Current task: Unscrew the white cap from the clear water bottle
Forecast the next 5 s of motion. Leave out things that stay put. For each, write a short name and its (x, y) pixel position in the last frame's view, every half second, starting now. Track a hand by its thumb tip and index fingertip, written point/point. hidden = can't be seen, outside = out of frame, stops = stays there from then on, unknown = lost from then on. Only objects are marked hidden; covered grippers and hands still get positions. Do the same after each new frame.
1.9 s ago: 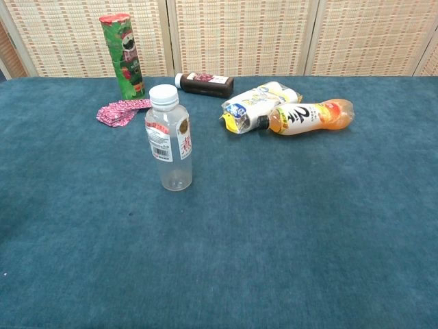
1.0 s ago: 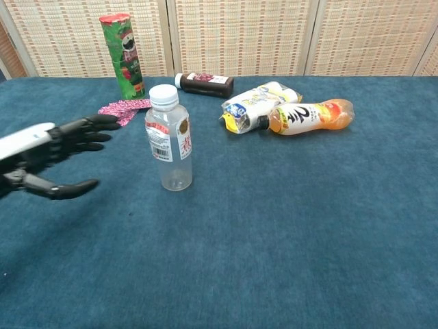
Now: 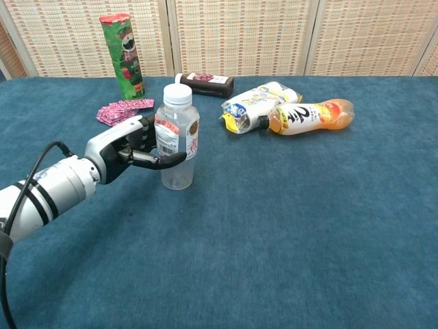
clear plastic water bottle: (177, 141) (179, 140) (180, 122) (189, 119) (201, 123) (208, 126) (211, 130) (212, 138) (214, 140) (221, 142) (225, 143)
white bottle cap: (178, 94) (179, 90) (173, 63) (184, 56) (197, 60) (205, 62) (211, 69) (205, 81) (209, 83) (219, 86) (227, 88)
left robot hand: (186, 155)/(185, 127) (191, 147)/(183, 127) (195, 128)/(183, 106) (207, 127)/(192, 101) (221, 132)/(203, 105) (229, 137)/(209, 107) (232, 142)/(213, 110) (234, 148)/(216, 117) (236, 151)/(218, 119) (243, 154)/(225, 121) (247, 156)/(230, 122)
right robot hand: outside outside (374, 106)/(318, 50) (315, 90)/(270, 53) (249, 82)/(220, 61) (248, 82)/(218, 58) (244, 84)/(213, 61) (237, 92)/(204, 71) (252, 92)/(215, 65) (256, 100)/(217, 71) (248, 110)/(207, 82)

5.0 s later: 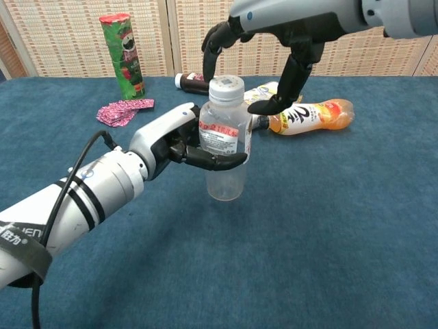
white bottle cap: (227, 88) (222, 87) (225, 84) (225, 88) (230, 92) (232, 91) (231, 91) (230, 92) (231, 92) (219, 116) (200, 154)
right robot hand: (248, 110)/(207, 82) (240, 102)/(201, 75) (275, 108)/(241, 85) (271, 107)/(237, 83) (261, 109)/(227, 83) (250, 121)/(213, 98) (256, 109)/(219, 84) (265, 105)/(229, 78) (263, 111)/(227, 83) (258, 110)/(226, 84) (261, 99)/(234, 77)

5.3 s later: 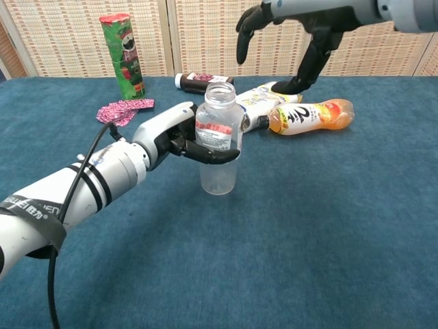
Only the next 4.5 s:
clear plastic water bottle: (219, 138) (187, 129) (163, 134) (162, 133) (162, 132) (158, 135) (151, 134) (142, 133) stops
left robot hand: (240, 152)/(224, 119) (207, 140)/(191, 111) (181, 144)/(167, 117) (180, 145)/(167, 117) (180, 145)/(168, 115) (175, 147)/(169, 106) (158, 142)/(158, 92) (126, 136)/(128, 82) (64, 143)/(70, 86) (0, 161)/(8, 105)
right robot hand: (271, 88)/(240, 64) (315, 67)/(273, 27) (361, 69)/(308, 16) (376, 76)/(320, 16) (378, 76)/(322, 15) (376, 78)/(320, 16) (378, 81)/(321, 18) (393, 81)/(336, 17) (411, 78)/(354, 12) outside

